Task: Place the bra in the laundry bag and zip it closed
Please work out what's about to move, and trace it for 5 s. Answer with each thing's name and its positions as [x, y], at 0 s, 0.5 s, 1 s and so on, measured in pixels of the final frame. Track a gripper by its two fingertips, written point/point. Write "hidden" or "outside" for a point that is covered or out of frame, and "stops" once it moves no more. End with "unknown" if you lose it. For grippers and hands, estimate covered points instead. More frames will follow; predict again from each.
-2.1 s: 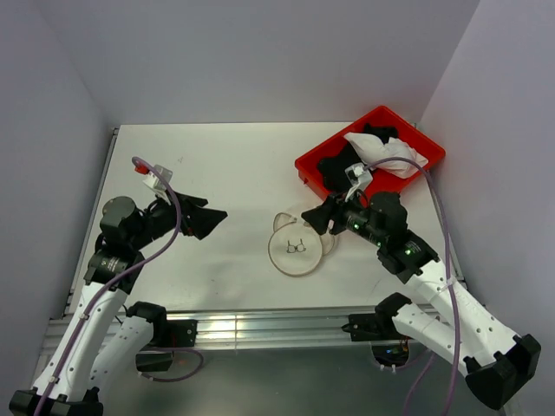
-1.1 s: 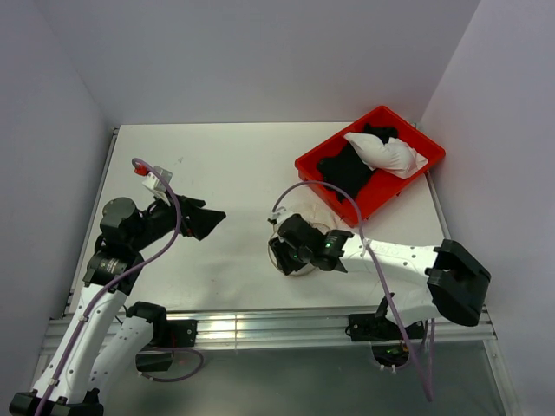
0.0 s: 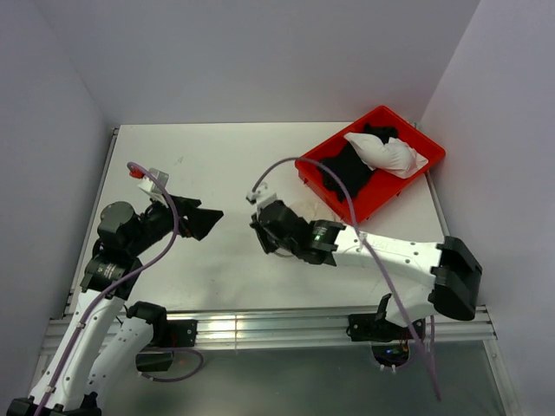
white mesh laundry bag: [299, 229] [223, 253] [219, 256] [219, 257] [224, 252] [247, 221] [254, 219] [256, 215] [258, 213] [256, 204] [246, 186]
robot's left gripper: [200, 201]/[221, 211] [188, 200]/[213, 205] [181, 199]/[208, 201] [181, 199]/[207, 199] [187, 212]/[210, 208] [203, 238]/[216, 232] [223, 255]/[231, 250] [225, 252]/[230, 248] [231, 245]/[232, 244] [231, 218]/[231, 218] [205, 173]/[205, 173]
robot's right gripper: [259, 236]/[259, 236] [241, 156]/[241, 156] [228, 215]/[240, 210] [227, 230]/[244, 230] [231, 218]/[231, 218] [250, 173]/[250, 173] [258, 170]/[258, 170] [260, 167]/[260, 167] [261, 165]/[261, 165] [282, 157]/[282, 157] [281, 152]/[281, 152]

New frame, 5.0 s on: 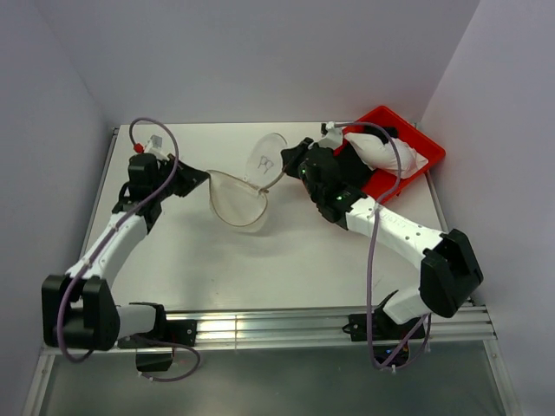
white mesh laundry bag: [248, 186] [227, 182] [227, 186] [230, 205] stops
white bra: [387, 154] [387, 154] [387, 154] [387, 154] [387, 154] [387, 154] [380, 155] [334, 166] [317, 245] [312, 257] [312, 257]
robot's left gripper: [207, 174]/[207, 174] [194, 173]/[194, 173] [184, 170]/[192, 167] [189, 170]/[208, 165] [222, 207]/[241, 213] [223, 208]/[242, 215] [221, 207]/[241, 214] [221, 206]/[241, 212] [231, 216]/[249, 218] [263, 231]/[281, 237] [309, 224]/[323, 231]
robot's right gripper: [284, 152]/[284, 152] [257, 152]/[257, 152] [260, 159]/[260, 159] [261, 161]/[278, 167] [354, 149]/[373, 159] [354, 146]/[377, 148] [375, 149]/[375, 149] [330, 163]/[330, 163] [292, 266]/[312, 256] [322, 238]/[325, 238] [352, 224]/[352, 224]

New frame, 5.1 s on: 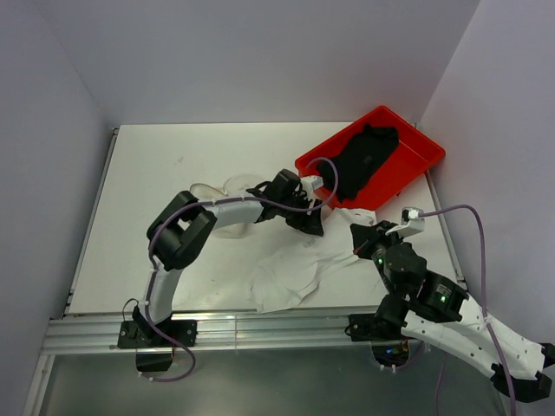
white bra: [312, 257] [309, 253] [306, 228] [301, 202] [289, 201] [290, 189] [281, 194] [282, 199] [279, 210] [264, 218] [262, 219]
robot's left gripper: [310, 228]/[323, 234] [319, 237]/[319, 237] [303, 200]/[303, 200] [284, 188]/[284, 188] [277, 194]/[277, 194] [259, 197]/[272, 214] [267, 208]/[276, 224] [270, 211]/[270, 211] [268, 190]/[268, 190] [255, 187]/[255, 187] [259, 191]/[259, 191]
robot's right gripper: [352, 225]/[352, 225] [345, 228]/[349, 229] [308, 227]/[329, 228] [304, 216]/[322, 214] [308, 175]/[311, 174] [305, 156]/[305, 156] [301, 154]/[301, 154] [303, 158]/[303, 158] [309, 225]/[309, 224] [319, 232]/[330, 211] [293, 211]/[309, 193]

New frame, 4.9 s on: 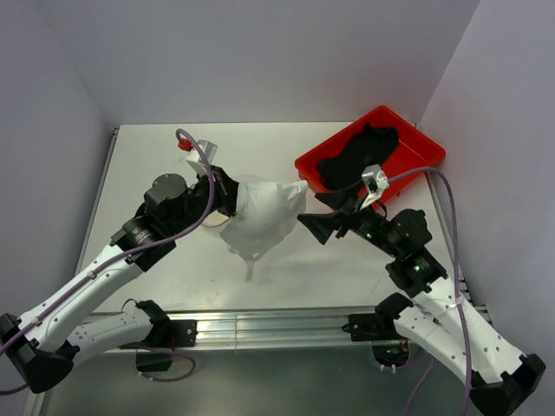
white bra: [262, 218] [262, 222] [256, 229] [258, 234] [259, 232] [268, 223] [278, 191] [247, 150] [221, 153] [209, 170] [217, 194]
robot's left gripper: [258, 188]/[258, 188] [261, 194]/[261, 194] [261, 193]/[261, 193] [262, 195]/[262, 195] [259, 196]/[259, 196] [229, 198]/[248, 201] [184, 221]/[194, 215] [191, 218]/[200, 211] [192, 220]/[199, 214] [192, 217]/[193, 217] [193, 207]/[193, 207]
robot's right gripper: [298, 213]/[314, 195] [286, 227]/[290, 204] [280, 231]/[279, 210] [276, 240]/[276, 219] [271, 230]/[271, 222] [279, 217]/[279, 216] [284, 191]/[285, 190] [251, 151]/[251, 150] [220, 149]/[221, 148] [207, 165]/[208, 164] [221, 199]/[222, 199]

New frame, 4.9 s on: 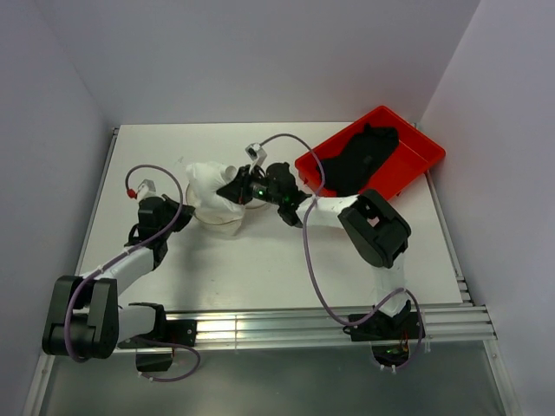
white mesh laundry bag: [228, 206] [236, 207] [232, 210] [241, 220] [251, 222] [237, 207] [237, 206] [238, 205] [253, 202] [234, 200] [210, 195]
white bra: [215, 192] [228, 209] [229, 205] [236, 216] [237, 224] [233, 210] [233, 209] [235, 209] [245, 206] [229, 208] [203, 204]
robot's left gripper: [192, 208]/[192, 208] [205, 202]/[205, 202] [214, 202]/[214, 202] [230, 202]/[230, 202] [234, 223]/[234, 223] [223, 207]/[223, 207] [220, 211]/[220, 211] [222, 212]/[222, 212] [222, 206]/[222, 206] [216, 197]/[216, 197] [174, 202]/[177, 199]
robot's right gripper: [217, 192]/[218, 191] [229, 216]/[230, 215] [224, 206]/[226, 206] [236, 223]/[238, 222] [233, 221]/[235, 221] [231, 208]/[255, 211] [279, 209]/[293, 210] [285, 207]/[285, 207] [281, 165]/[281, 165] [267, 177]/[267, 177] [243, 154]/[243, 154]

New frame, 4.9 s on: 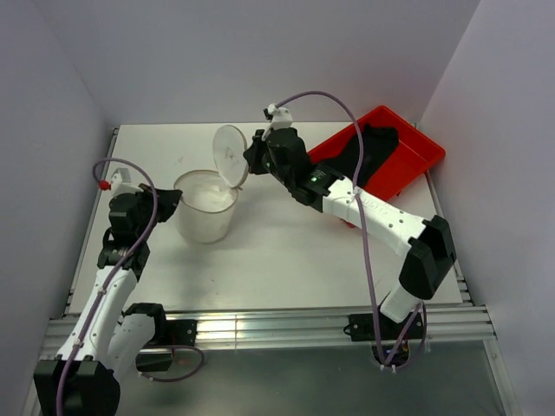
white mesh laundry bag: [212, 192] [205, 202] stops
white bra: [206, 205] [194, 204] stops
black bra: [357, 160] [357, 160] [357, 160] [357, 160] [358, 161] [359, 161] [360, 161] [347, 141] [298, 231] [281, 271] [281, 273]
robot's left gripper: [180, 192]/[180, 192] [172, 217]/[187, 201] [171, 192]/[193, 186] [177, 197]/[199, 194] [178, 197]/[200, 194] [178, 197]/[200, 194] [178, 197]/[200, 194] [179, 197]/[200, 195] [197, 198]/[215, 197] [224, 223]/[239, 221] [237, 256]/[255, 254]
robot's right gripper: [245, 153]/[245, 153] [262, 158]/[278, 159] [339, 170]/[356, 173] [335, 175]/[349, 173] [346, 163]/[346, 163] [368, 160]/[379, 168] [365, 170]/[366, 171] [368, 128]/[368, 128] [298, 220]/[299, 220] [302, 235]/[313, 236] [294, 238]/[303, 237]

